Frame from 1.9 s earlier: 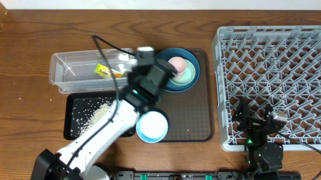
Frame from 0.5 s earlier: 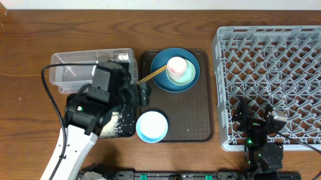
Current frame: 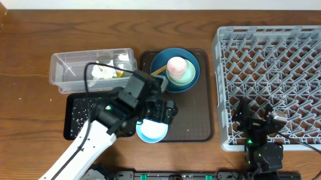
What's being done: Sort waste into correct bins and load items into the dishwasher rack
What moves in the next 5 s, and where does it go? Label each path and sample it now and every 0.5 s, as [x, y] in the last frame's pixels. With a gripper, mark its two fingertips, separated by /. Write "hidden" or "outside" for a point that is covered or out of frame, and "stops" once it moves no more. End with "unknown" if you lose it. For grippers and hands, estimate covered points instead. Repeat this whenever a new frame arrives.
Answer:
left gripper: [173, 115]/[175, 111] [186, 112]/[188, 107] [189, 109]/[191, 104] [191, 102]/[192, 96] [187, 89]/[187, 81] [179, 80]/[178, 71] [180, 73]/[178, 63] [177, 74]/[176, 65] [176, 73]/[175, 66] [175, 71]/[175, 67] [167, 67]/[166, 64]

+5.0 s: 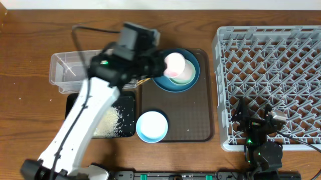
pink cup: [176, 66] [186, 80] [197, 94] [201, 100] [207, 109] [213, 117] [217, 122] [219, 125] [220, 121] [218, 117] [213, 109]
left gripper: [167, 67]/[166, 64] [176, 78]/[176, 75] [186, 89]/[187, 87] [191, 94]/[192, 92] [197, 102]/[198, 99] [203, 108]/[205, 105] [207, 113]/[209, 110] [210, 114]/[212, 111] [210, 112]/[212, 109] [211, 109]/[213, 106] [182, 77]/[183, 73]
right gripper: [242, 98]/[269, 105] [228, 113]/[249, 107] [213, 127]/[230, 109] [208, 145]/[220, 114] [211, 147]/[223, 113] [214, 144]/[227, 111] [216, 147]/[229, 113] [217, 148]/[230, 114] [216, 137]/[228, 110] [215, 131]/[228, 107] [211, 121]/[224, 103]

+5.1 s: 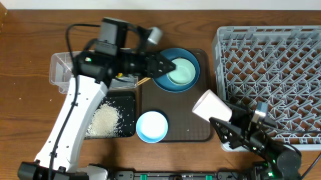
pink cup: [212, 107] [215, 85] [229, 60] [239, 63] [239, 72] [236, 78] stops
left gripper: [175, 69]/[176, 66] [160, 77]/[160, 74] [155, 78]/[155, 75] stops
right gripper: [210, 118]/[223, 102] [211, 89]/[226, 82] [222, 61]/[239, 57] [233, 64]/[248, 62] [232, 71]/[247, 72] [230, 72]/[247, 74] [228, 71]/[248, 73] stops

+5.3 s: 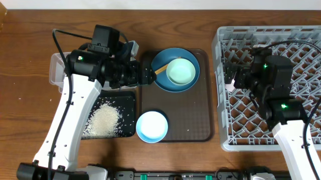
mint green bowl: [181, 71] [181, 71] [181, 71] [181, 71] [181, 71] [181, 71] [183, 71] [185, 71] [185, 71] [217, 48] [241, 32]
right gripper: [227, 71]/[248, 73] [227, 74]/[247, 76] [227, 74]/[247, 76] [208, 78]/[226, 76] [185, 81]/[200, 76] [172, 82]/[184, 75] [170, 82]/[178, 77] [171, 82]/[175, 79] [171, 81]/[175, 78] [209, 56]/[212, 53] [239, 38]/[242, 35]

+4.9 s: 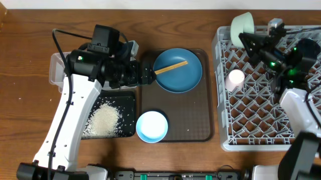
mint green bowl: [242, 30] [236, 40] [245, 42] [248, 48] [252, 55] stops
wooden chopstick: [162, 71] [162, 71] [162, 71] [162, 71] [162, 71] [162, 71] [162, 71] [163, 72] [165, 76] [168, 80] [168, 81]
right gripper: [239, 36]/[242, 33] [236, 46]/[239, 43] [245, 48]/[248, 46] [253, 49]/[255, 44] [261, 50]/[263, 42] [233, 58]/[234, 49] [196, 67]/[196, 59] [166, 76]/[165, 67] [164, 78]/[162, 69] [163, 81]/[160, 72] [163, 82]/[160, 73]

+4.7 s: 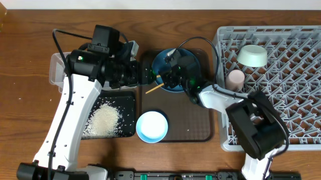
right gripper: [162, 82]/[160, 73] [163, 82]/[160, 73] [164, 83]/[161, 73] [167, 82]/[163, 73] [169, 82]/[165, 73] [170, 81]/[166, 73] [171, 79]/[167, 73] [174, 78]/[170, 72] [177, 77]/[175, 72] [175, 77]/[173, 74] [172, 78]/[170, 76]

